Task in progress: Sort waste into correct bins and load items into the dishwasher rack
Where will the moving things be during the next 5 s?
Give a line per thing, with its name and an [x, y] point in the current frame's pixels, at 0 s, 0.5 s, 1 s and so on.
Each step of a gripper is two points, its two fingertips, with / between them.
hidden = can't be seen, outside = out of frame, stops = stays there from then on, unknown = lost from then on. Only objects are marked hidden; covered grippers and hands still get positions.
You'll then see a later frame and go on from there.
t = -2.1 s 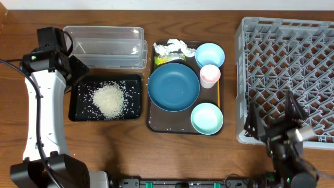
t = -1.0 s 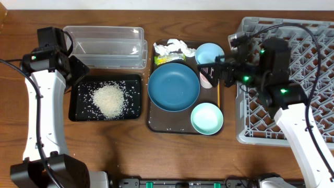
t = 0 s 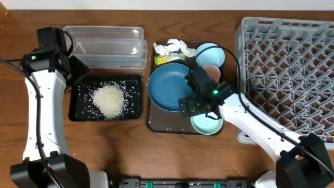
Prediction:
mint green bowl: [207, 119] [207, 119] [207, 118] [207, 118] [207, 118] [206, 118] [207, 104] [230, 64] [264, 23] [279, 22] [283, 28]
right gripper: [184, 116]/[202, 112] [180, 119]/[199, 113] [179, 123]/[197, 116] [183, 124]/[195, 119] [185, 130]/[196, 125] [187, 130]/[193, 127] [189, 113]/[194, 112] [218, 71]/[221, 69] [259, 28]/[259, 25] [278, 27]/[279, 24] [284, 33]/[285, 30]

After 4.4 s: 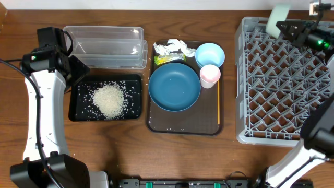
mint green bowl: [278, 20] [282, 27] [286, 33] [288, 39] [286, 45] [285, 48] [285, 48] [286, 48] [286, 48] [288, 52] [288, 53]
right gripper: [277, 26]/[277, 23] [283, 31]/[284, 29] [289, 37]/[290, 34] [296, 40]/[297, 36] [306, 40]/[305, 33] [299, 41]/[301, 31] [283, 43]/[288, 33] [286, 44]/[291, 34] [286, 37]/[292, 26] [277, 47]/[282, 38] [285, 46]/[289, 39]

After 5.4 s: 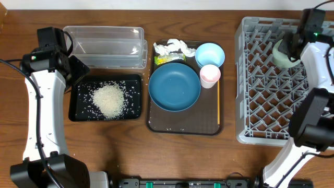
dark blue plate: [174, 87] [174, 87] [174, 87] [174, 87] [174, 87] [174, 87] [174, 87] [174, 87] [173, 87] [170, 82] [211, 42]
right gripper: [279, 51]/[282, 43] [290, 55]/[293, 48] [283, 57]/[286, 51] [241, 59]/[243, 54] [201, 69]/[205, 64] [168, 93]/[177, 86] [150, 108]/[161, 100] [151, 110]/[163, 102] [152, 110]/[161, 104] [149, 101]/[154, 98] [189, 53]/[192, 50]

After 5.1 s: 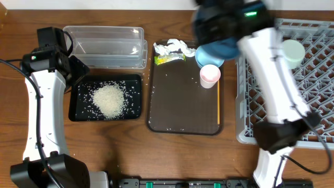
mint green bowl: [289, 54] [289, 54] [289, 54] [289, 54] [289, 54] [288, 54] [284, 57] stops
dark blue plate: [221, 32] [292, 33] [278, 56] [275, 66] [279, 71] [284, 82] [285, 88] [286, 92] stops
grey dishwasher rack: [286, 82] [286, 82] [286, 82] [286, 82] [286, 82] [285, 83] [282, 86] stops
right gripper: [199, 42]/[201, 39] [285, 22]/[287, 19] [282, 43]/[282, 40] [284, 54]/[285, 51] [291, 58]/[292, 55] [302, 66]/[302, 63] [313, 81]/[312, 75] [300, 83]/[301, 78] [271, 77]/[277, 75] [243, 70]/[253, 71] [233, 76]/[250, 78]

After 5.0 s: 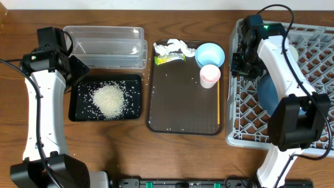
pink cup: [210, 76] [210, 76] [210, 76] [210, 76] [210, 76] [210, 76] [210, 76] [210, 76] [210, 76] [210, 76] [219, 61]
right gripper: [233, 76]/[250, 78] [230, 78]/[246, 80] [232, 79]/[243, 80] [234, 79]/[241, 79] [234, 77]/[244, 77] [230, 66]/[244, 65] [214, 60]/[229, 57] [194, 72]/[209, 67] [195, 80]/[209, 75] [199, 79]/[204, 77] [208, 63]/[213, 61]

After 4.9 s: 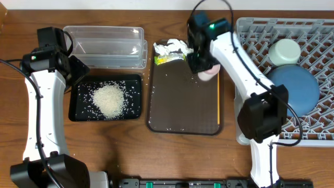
pink cup: [209, 69] [256, 29] [312, 18] [320, 18] [323, 18] [325, 16] [322, 23] [320, 30] [318, 31] [317, 28] [317, 27]
right gripper: [197, 73]/[202, 70] [253, 26]/[254, 23] [312, 17]/[314, 14] [319, 19]/[321, 16] [322, 20]/[324, 17] [323, 19]/[325, 17] [320, 26]/[322, 24] [318, 34]/[320, 31] outside outside [326, 26]/[328, 11]

